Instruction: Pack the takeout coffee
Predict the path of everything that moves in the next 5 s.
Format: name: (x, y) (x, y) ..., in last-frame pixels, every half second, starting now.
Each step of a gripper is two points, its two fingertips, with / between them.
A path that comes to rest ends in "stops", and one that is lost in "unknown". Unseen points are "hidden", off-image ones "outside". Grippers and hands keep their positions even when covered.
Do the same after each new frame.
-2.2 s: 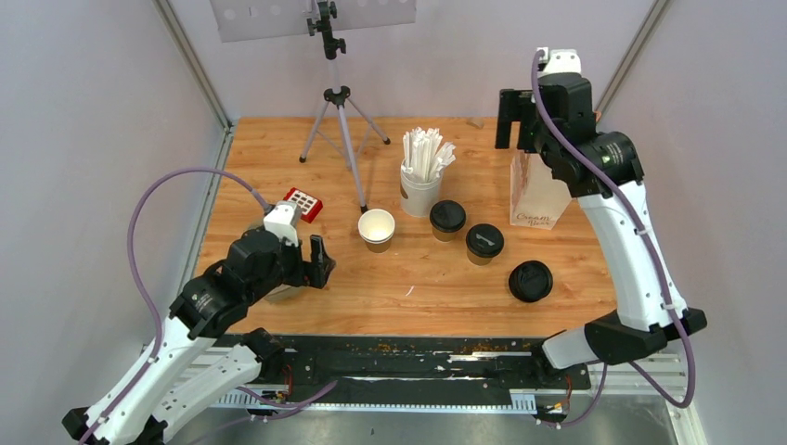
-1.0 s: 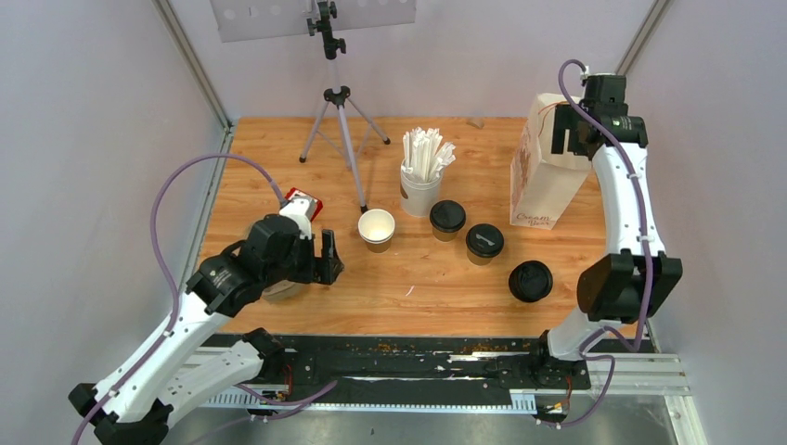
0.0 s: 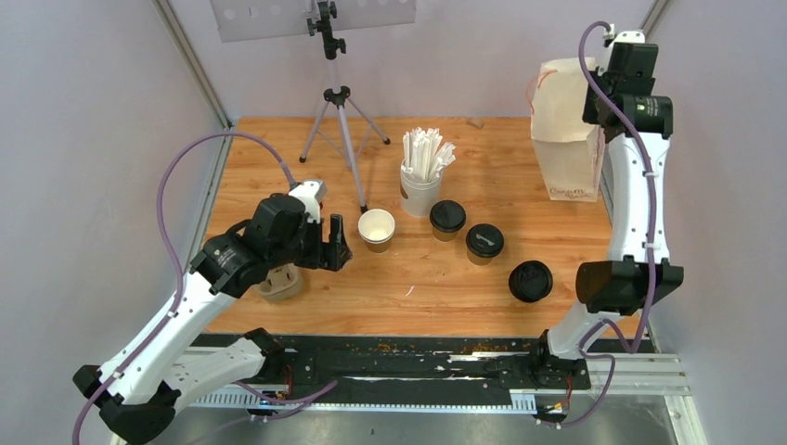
paper bag with orange handles: (567, 128) (554, 116) (455, 180) (400, 268) (372, 277) (367, 271) stops
robot's left gripper: (319, 249)/(350, 254) (311, 239)/(346, 242) (279, 208)/(321, 210) (241, 207)/(282, 196) (237, 225)/(273, 207) (252, 253)/(284, 243) (258, 249)/(286, 246) (257, 250)/(281, 245) (258, 252)/(279, 246) (258, 255)/(275, 250) (261, 252)/(271, 249)
robot's right gripper: (600, 111)/(601, 111) (604, 107)/(606, 107) (502, 165)/(502, 165) (429, 240)/(429, 239) (401, 240)/(401, 240) (400, 240)/(400, 239) (399, 237)/(402, 234) (404, 247)/(424, 226) (412, 244)/(440, 218) (416, 241)/(445, 215) (418, 241)/(449, 216)

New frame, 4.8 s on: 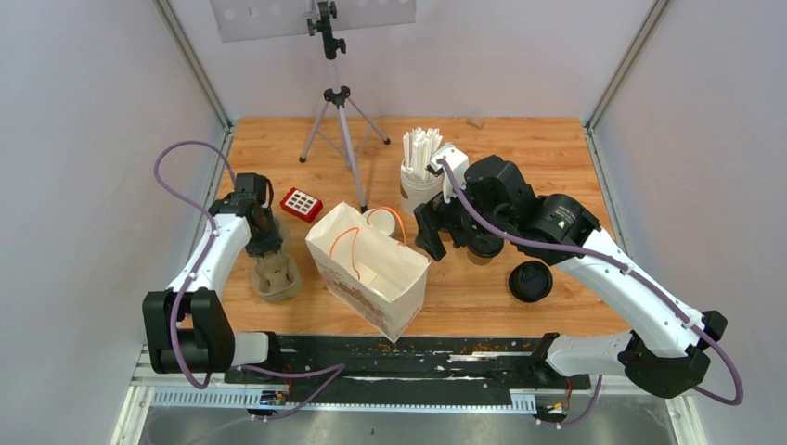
paper bag with orange handles: (368, 270) (368, 270) (368, 270) (368, 270) (368, 270) (370, 270) (374, 269) (380, 270) (387, 272) stops
cardboard cup carrier: (273, 259) (268, 242) (276, 181) (307, 159) (373, 179) (382, 193) (379, 204) (389, 202) (382, 214) (383, 230) (381, 239)
robot's left gripper: (264, 254)/(273, 251) (258, 238)/(268, 234) (265, 173)/(275, 170) (295, 157)/(304, 153) (365, 174)/(369, 171) (381, 200)/(387, 196) (362, 206)/(368, 200) (381, 200)/(387, 194) (370, 214)/(376, 206) (374, 228)/(380, 220) (367, 237)/(373, 228)
robot's right gripper: (418, 241)/(447, 216) (419, 239)/(450, 217) (414, 241)/(441, 221) (407, 237)/(433, 215) (399, 236)/(420, 218) (405, 220)/(406, 220) (409, 218)/(410, 218) (412, 217)/(413, 217) (416, 221)/(417, 220) stops

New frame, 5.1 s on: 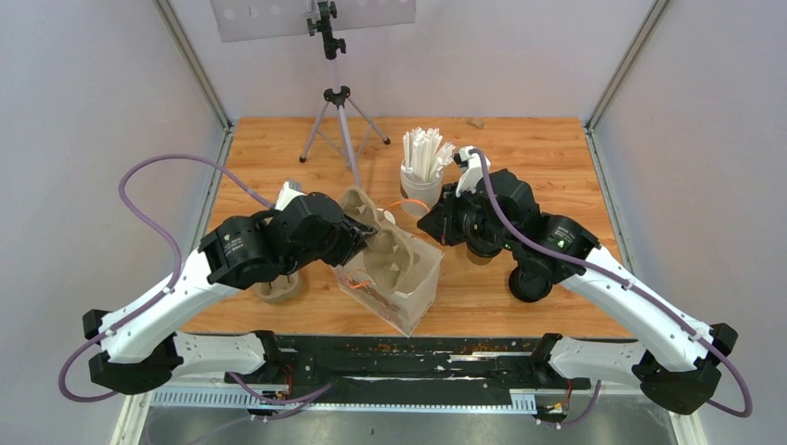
paper bag with orange handles: (386, 270) (385, 270) (382, 269) (380, 269) (378, 269) (376, 269) stops
cardboard cup carrier: (380, 241) (381, 248) (381, 256) (381, 263) (380, 269) (379, 275) stops
robot's left gripper: (366, 239)/(373, 230) (366, 246)/(371, 236) (368, 250)/(373, 240) (365, 255)/(370, 245) (358, 266)/(373, 242) (351, 253)/(372, 229) (306, 229)/(335, 218) (285, 201)/(328, 202) (320, 215)/(351, 229) (316, 210)/(342, 220) (338, 229)/(338, 229)
robot's right gripper: (420, 222)/(421, 222) (420, 222)/(421, 222) (417, 228)/(418, 228) (416, 233)/(417, 232) (416, 233)/(417, 233) (416, 234)/(417, 233) (404, 232)/(428, 224) (425, 247)/(454, 248) (456, 259)/(483, 257) (463, 250)/(493, 248) (468, 241)/(504, 236)

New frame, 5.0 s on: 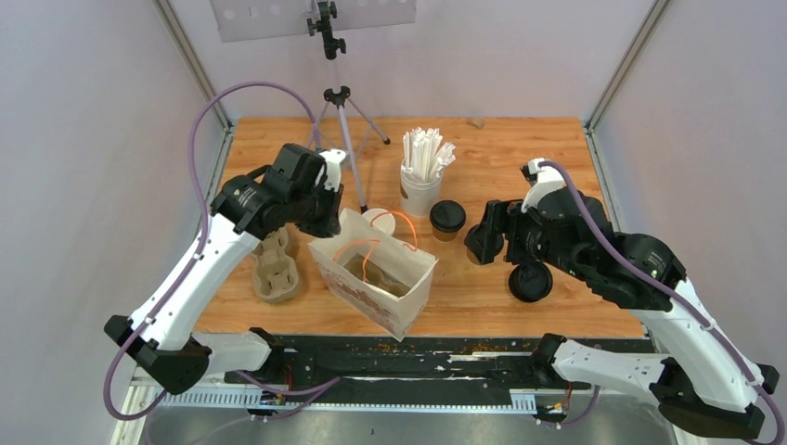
paper bag with orange handles: (373, 273) (377, 277) (378, 272) (376, 266) (377, 265) (380, 259) (389, 252) stops
cardboard cup carrier: (376, 278) (379, 284) (380, 282) (380, 275) (381, 272) (385, 269) (391, 264) hidden hidden hidden hidden
robot's left gripper: (339, 231)/(339, 231) (348, 233)/(348, 233) (348, 224)/(348, 224) (342, 225)/(342, 225) (341, 229)/(341, 229) (326, 236)/(342, 230) (327, 239)/(354, 238) (326, 235)/(355, 237) (318, 223)/(355, 227) (314, 229)/(350, 234) (313, 232)/(348, 238)
robot's right gripper: (467, 239)/(505, 233) (456, 242)/(490, 241) (438, 245)/(469, 249) (435, 255)/(459, 260) (426, 270)/(435, 273) (437, 255)/(439, 255) (444, 244)/(450, 244) (447, 216)/(480, 214) (490, 204)/(530, 201) (477, 236)/(512, 228) (470, 240)/(501, 229)

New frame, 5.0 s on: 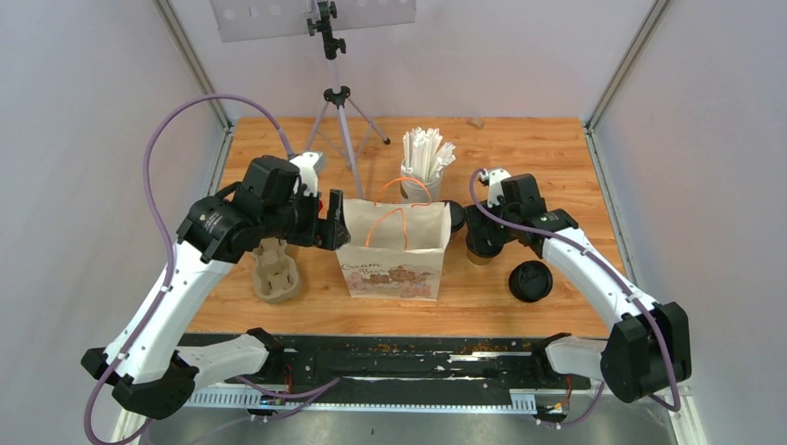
brown coffee cup with black lid: (483, 243) (483, 243) (482, 242) (482, 242) (481, 240) (481, 238) (485, 229) (470, 217) (450, 216) (421, 230) (404, 253)
robot's left gripper: (313, 232)/(348, 238) (313, 234)/(347, 239) (313, 235)/(347, 239) (315, 234)/(348, 238) (314, 234)/(347, 239) (314, 235)/(346, 240) (315, 234)/(345, 236) (317, 221)/(343, 221) (327, 217)/(347, 218) (324, 225)/(347, 224) (317, 236)/(338, 236)
robot's right gripper: (470, 239)/(502, 228) (471, 242)/(500, 230) (472, 241)/(499, 230) (471, 240)/(498, 229) (471, 237)/(498, 227) (472, 236)/(498, 227) (481, 217)/(510, 208) (480, 200)/(512, 186) (445, 215)/(473, 200) (416, 229)/(440, 203) (400, 274)/(416, 238)

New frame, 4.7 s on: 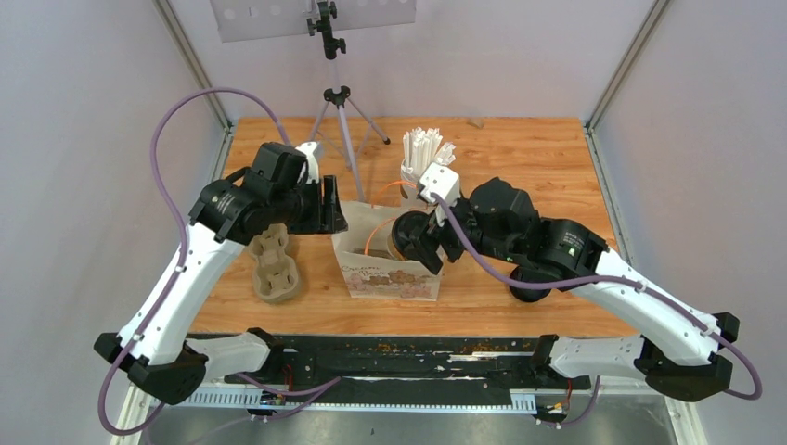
paper bag with orange handles: (390, 251) (385, 264) (384, 276) (385, 286) (385, 287) (386, 285) stops
brown coffee cup with black lid: (409, 236) (400, 264) (402, 278) hidden hidden hidden (391, 279) (390, 278) (390, 280) (395, 278) (398, 275)
robot's left gripper: (322, 227)/(346, 226) (322, 239)/(340, 239) (327, 253)/(345, 255) (322, 271)/(341, 274) (332, 278)/(333, 278) (339, 276)/(339, 276) (328, 282)/(341, 286) (328, 293)/(338, 295) (336, 292)/(336, 292) stops
robot's right gripper: (408, 247)/(428, 216) (400, 281)/(414, 245) (396, 297)/(407, 259) (398, 301)/(408, 264) (389, 304)/(397, 267) (391, 306)/(395, 270) (390, 309)/(392, 274) (386, 307)/(388, 272) (391, 303)/(389, 270) (404, 302)/(397, 270) (411, 294)/(405, 263)

